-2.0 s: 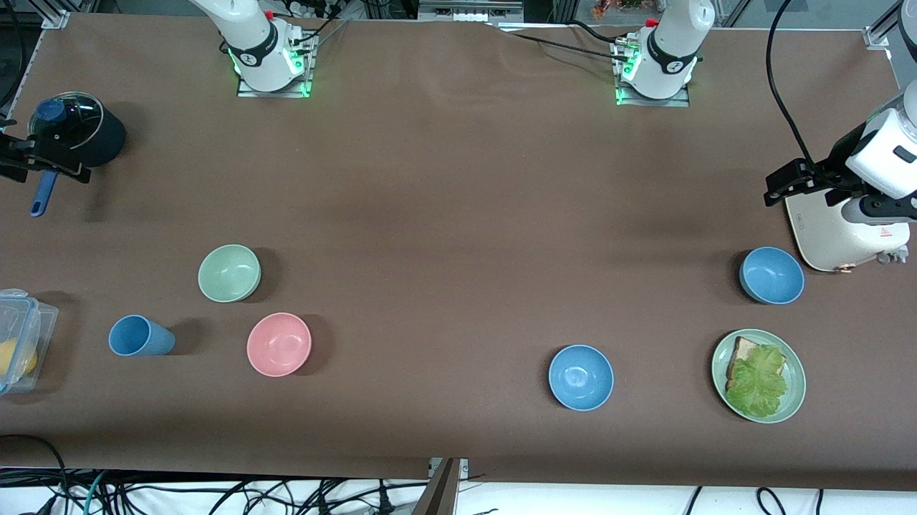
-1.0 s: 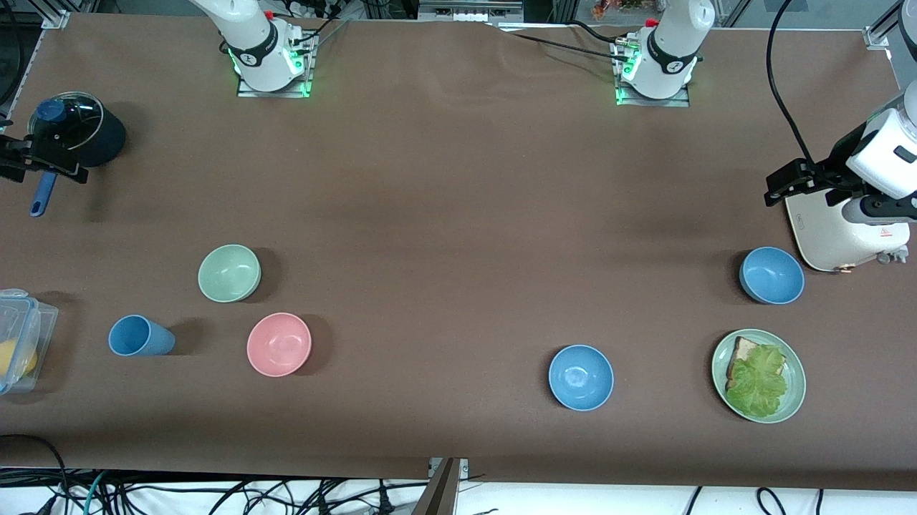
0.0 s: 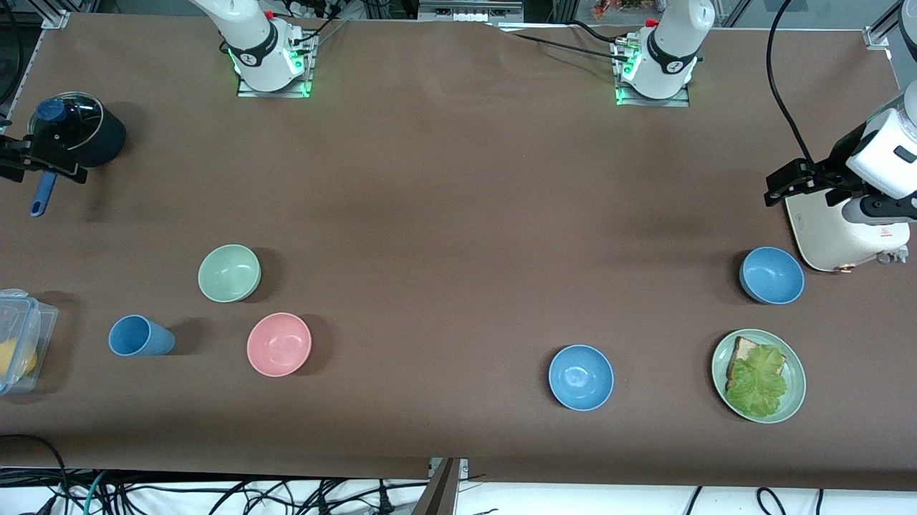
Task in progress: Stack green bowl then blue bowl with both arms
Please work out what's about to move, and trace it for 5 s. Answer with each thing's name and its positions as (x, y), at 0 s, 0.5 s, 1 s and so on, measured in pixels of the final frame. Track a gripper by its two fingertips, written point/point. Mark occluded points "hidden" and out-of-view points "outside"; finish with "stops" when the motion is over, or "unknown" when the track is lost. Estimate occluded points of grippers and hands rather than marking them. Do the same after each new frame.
robot's right gripper: (24, 176)/(82, 178) (24, 176)/(81, 178) (24, 176)/(81, 178) (25, 177)/(83, 179) (47, 189)/(101, 191) (97, 221)/(143, 222) (134, 253)/(168, 253) (168, 267)/(195, 264) (176, 280)/(204, 276) (191, 283)/(220, 279) (208, 283)/(216, 282)

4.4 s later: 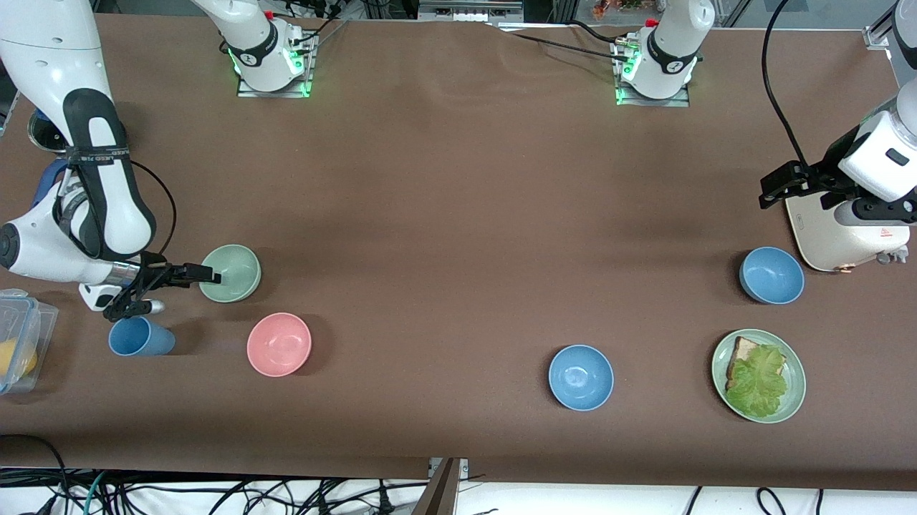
green bowl: (229, 273) (243, 275) (257, 277) (271, 279) (342, 268) (418, 256) (456, 251) (473, 247) stops
robot's right gripper: (189, 283)/(218, 279) (203, 284)/(218, 282) (212, 282)/(214, 282) (245, 283)/(247, 282) (332, 268)/(333, 268) (391, 258)/(393, 258) (429, 252)/(431, 252) (446, 247)/(448, 247) (448, 245)/(457, 246) (415, 253)/(453, 255) (275, 282)/(324, 279)

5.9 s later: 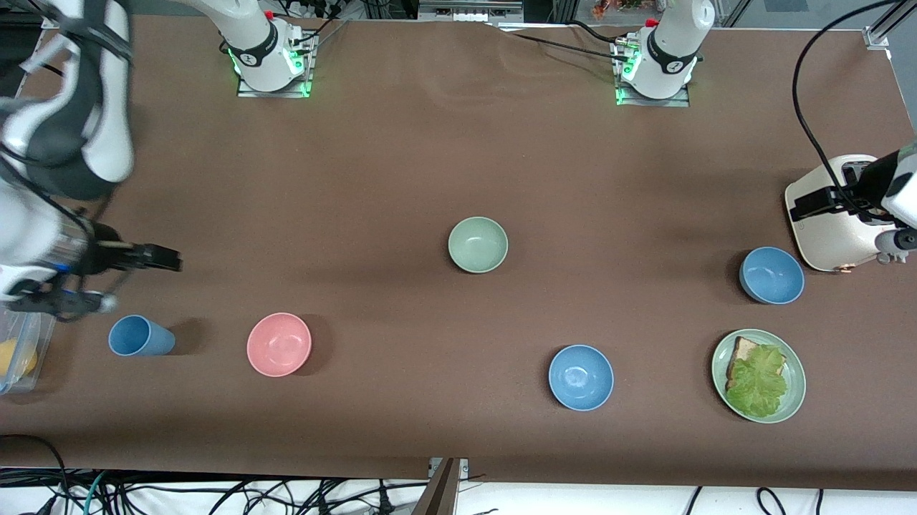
blue bowl: (771, 275) (771, 275) (771, 275) (771, 275) (771, 275) (768, 275) (768, 276) (769, 274) (685, 261) (571, 251) (505, 246)
robot's left gripper: (794, 214)/(846, 208) (826, 251)/(874, 253) (805, 272)/(846, 285) (790, 280)/(827, 296) (782, 280)/(811, 293) (791, 286)/(794, 288) (794, 289)/(795, 289) (800, 291)/(802, 292) (719, 277)/(721, 278) (601, 258)/(603, 258) (536, 254)/(538, 254)
robot's right gripper: (129, 265)/(179, 266) (20, 217)/(79, 217) (32, 197)/(90, 197) (47, 184)/(104, 184) stops

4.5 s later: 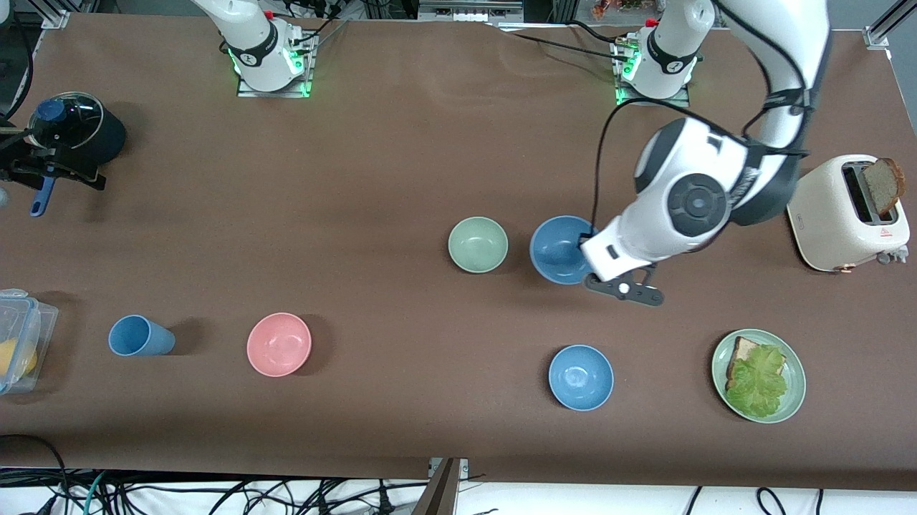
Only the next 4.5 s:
blue bowl: (566, 250) (504, 246) (492, 243) (480, 241) stops
robot's left gripper: (597, 258)/(599, 258) (533, 252)/(535, 253) (505, 238)/(507, 239) (505, 241)/(506, 242) (500, 245)/(503, 246) (493, 240)/(522, 245) (548, 238)/(595, 239) (662, 224)/(716, 220) (755, 207)/(811, 205) (739, 190)/(794, 189)

